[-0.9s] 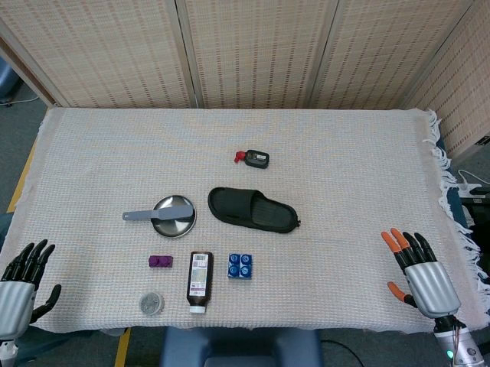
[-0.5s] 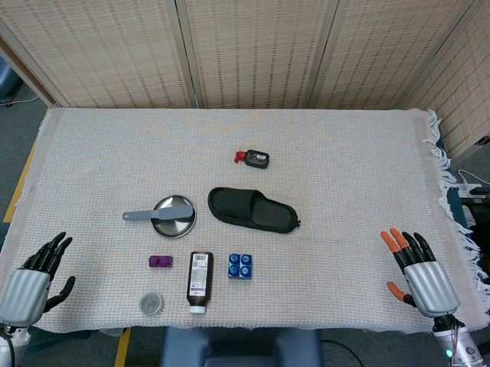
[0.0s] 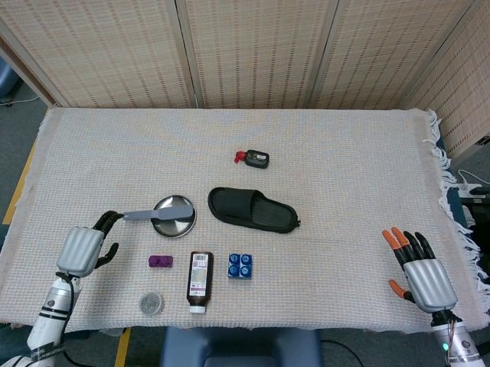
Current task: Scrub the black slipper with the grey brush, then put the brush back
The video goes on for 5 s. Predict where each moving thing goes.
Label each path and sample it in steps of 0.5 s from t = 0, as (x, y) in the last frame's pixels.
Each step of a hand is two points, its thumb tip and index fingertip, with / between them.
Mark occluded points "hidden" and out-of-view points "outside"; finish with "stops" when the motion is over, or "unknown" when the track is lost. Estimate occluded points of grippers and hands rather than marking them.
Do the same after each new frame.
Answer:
grey brush: (159, 214) (159, 214) (159, 214) (159, 214) (159, 214) (158, 215) (156, 214) (156, 209) (170, 208) (198, 207) (213, 206)
left robot hand: (116, 244)/(122, 216) (152, 231)/(158, 205) (164, 226)/(169, 204) (170, 225)/(176, 202) (171, 223)/(177, 204) (170, 222)/(176, 203) (169, 222)/(175, 201) (171, 218)/(178, 196) (184, 217)/(190, 195) (212, 218)/(219, 199) (226, 217)/(234, 200)
right robot hand: (390, 281)/(384, 232) (393, 279)/(387, 229) (396, 278)/(390, 229) (396, 279)/(390, 229) (396, 279)/(390, 229) (394, 280)/(387, 230) (361, 259)/(348, 216) (299, 238)/(279, 212) (289, 240)/(268, 216) stops

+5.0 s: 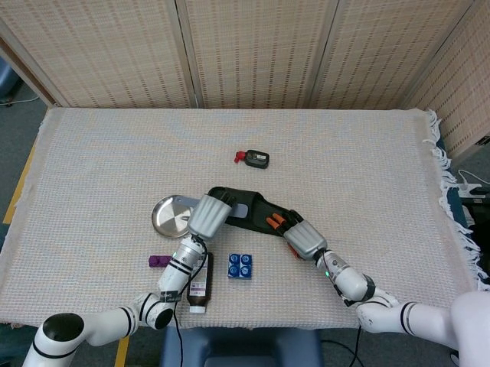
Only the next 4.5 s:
grey brush: (213, 206) (219, 213) (212, 206) (224, 213) (209, 203) (214, 209) (177, 214) (164, 214) stops
left robot hand: (226, 217)/(234, 200) (228, 224)/(237, 206) (223, 218)/(231, 200) (234, 226)/(242, 208) (221, 215)/(230, 196) (226, 222)/(235, 204) (192, 225)/(199, 206) (179, 224)/(185, 205) (181, 222)/(187, 199) (145, 236)/(148, 202)
right robot hand: (288, 243)/(267, 219) (289, 243)/(268, 219) (289, 243)/(269, 219) (290, 244)/(269, 221) (291, 245)/(269, 222) (291, 245)/(269, 222) (298, 243)/(274, 212) (302, 243)/(278, 208) (306, 242)/(282, 207) (339, 253)/(320, 211)

